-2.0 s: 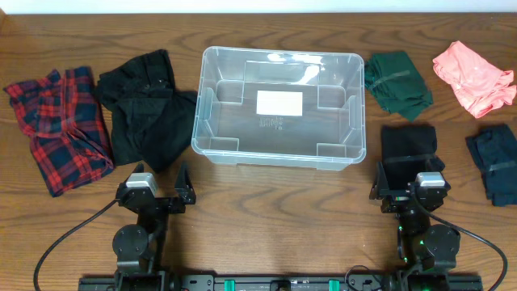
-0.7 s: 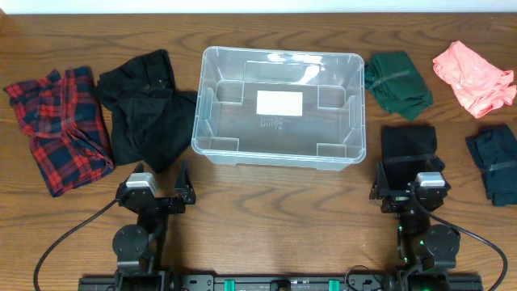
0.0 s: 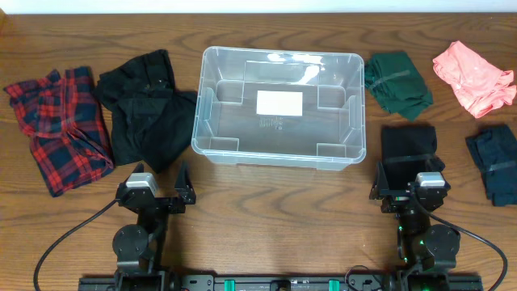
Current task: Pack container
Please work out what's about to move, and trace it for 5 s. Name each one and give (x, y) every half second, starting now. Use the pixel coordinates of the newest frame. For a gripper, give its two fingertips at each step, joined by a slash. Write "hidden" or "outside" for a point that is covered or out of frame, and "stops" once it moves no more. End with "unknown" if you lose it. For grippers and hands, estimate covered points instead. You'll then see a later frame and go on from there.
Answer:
green folded garment: (398, 85) (398, 85) (398, 85) (398, 85) (398, 85) (398, 85) (398, 85) (397, 85) (393, 85) (394, 81) (419, 62)
robot's right gripper: (379, 162)/(424, 161) (379, 162)/(424, 161) (379, 162)/(424, 161) (377, 162)/(421, 160) (394, 102)/(444, 100) (405, 52)/(449, 51) (443, 59)/(475, 71) (425, 73)/(450, 85) (404, 83)/(425, 92) (404, 88)/(404, 88) (439, 48)/(440, 48)

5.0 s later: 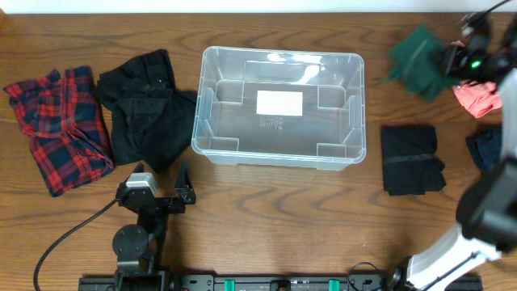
green folded garment: (419, 62) (339, 26) (257, 65) (244, 83) (254, 96) stops
pink folded garment: (473, 78) (473, 78) (473, 78) (473, 78) (473, 78) (473, 78) (473, 78) (472, 78) (471, 78) (466, 77) (462, 77)
robot's right gripper: (439, 48)/(440, 48) (360, 26)/(361, 25) (277, 59)/(278, 58) (257, 77)/(258, 76) (248, 88)/(268, 67) (311, 35)/(343, 13) (469, 29)/(507, 42) (503, 73)/outside (489, 89)/(512, 115) (467, 77)/(488, 96) (475, 91)/(475, 91)

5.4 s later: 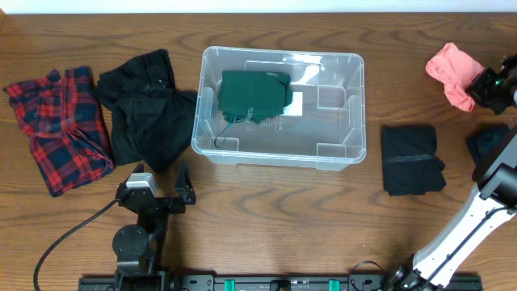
pink folded garment: (458, 76) (432, 19) (323, 56) (307, 83) (316, 103) stops
black taped garment: (411, 160) (411, 160) (411, 160) (411, 160) (411, 160) (411, 160) (411, 160) (411, 160) (411, 160) (408, 143) (402, 100)
robot's right gripper: (470, 91)/(470, 91) (443, 22)/(443, 22) (335, 60)/(335, 60) (318, 81)/(318, 81) (310, 82)/(338, 75) (347, 81)/(381, 80) (467, 130)/(496, 159) (441, 166)/(455, 196) (430, 174)/(439, 196) (423, 172)/(426, 179) (438, 150)/(438, 150)

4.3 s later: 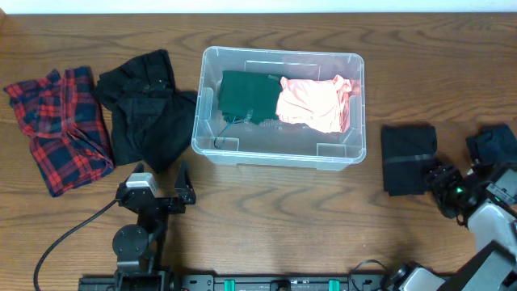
black taped garment: (411, 160) (404, 117) (398, 74) (334, 81) (258, 116) (248, 131) stops
robot's right gripper: (423, 169)/(433, 189) (426, 171)/(426, 172) (442, 82)/(443, 82) (317, 85)/(318, 85) (274, 109)/(275, 109) (248, 130)/(269, 116) (266, 96)/(292, 85) (398, 82)/(430, 103) (500, 136)/outside outside (515, 177)/outside

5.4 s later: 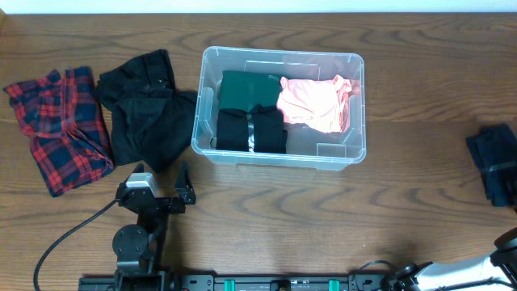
navy taped garment: (497, 164) (497, 164) (496, 163) (490, 153) (466, 121) (450, 88) (385, 86) (315, 112) (313, 130) (317, 137) (317, 137)
robot's right gripper: (513, 190)/outside (514, 190)/outside (515, 189)/outside (507, 181)/(507, 181) (500, 126)/(500, 126) (456, 81)/(456, 81) (386, 74)/(386, 74) (324, 110)/(324, 110) (313, 119)/(329, 114) (322, 113)/(338, 108) (330, 123)/(330, 123)

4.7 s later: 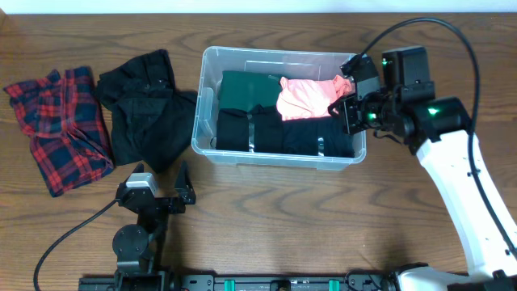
robot's left gripper: (143, 163)/(184, 162) (143, 163)/(184, 162) (143, 163)/(184, 162) (143, 163)/(184, 162) (143, 163)/(184, 162) (143, 163)/(184, 162) (141, 163)/(182, 161) (117, 158)/(163, 151) (97, 109)/(149, 103) (111, 116)/(150, 101) (123, 143)/(153, 119)
robot's right gripper: (331, 109)/(331, 109) (336, 129)/(336, 129) (342, 136)/(342, 136) (332, 138)/(332, 138) (332, 137)/(332, 137) (334, 84)/(379, 72) (453, 75)/(498, 96) (464, 85)/(505, 111) stops

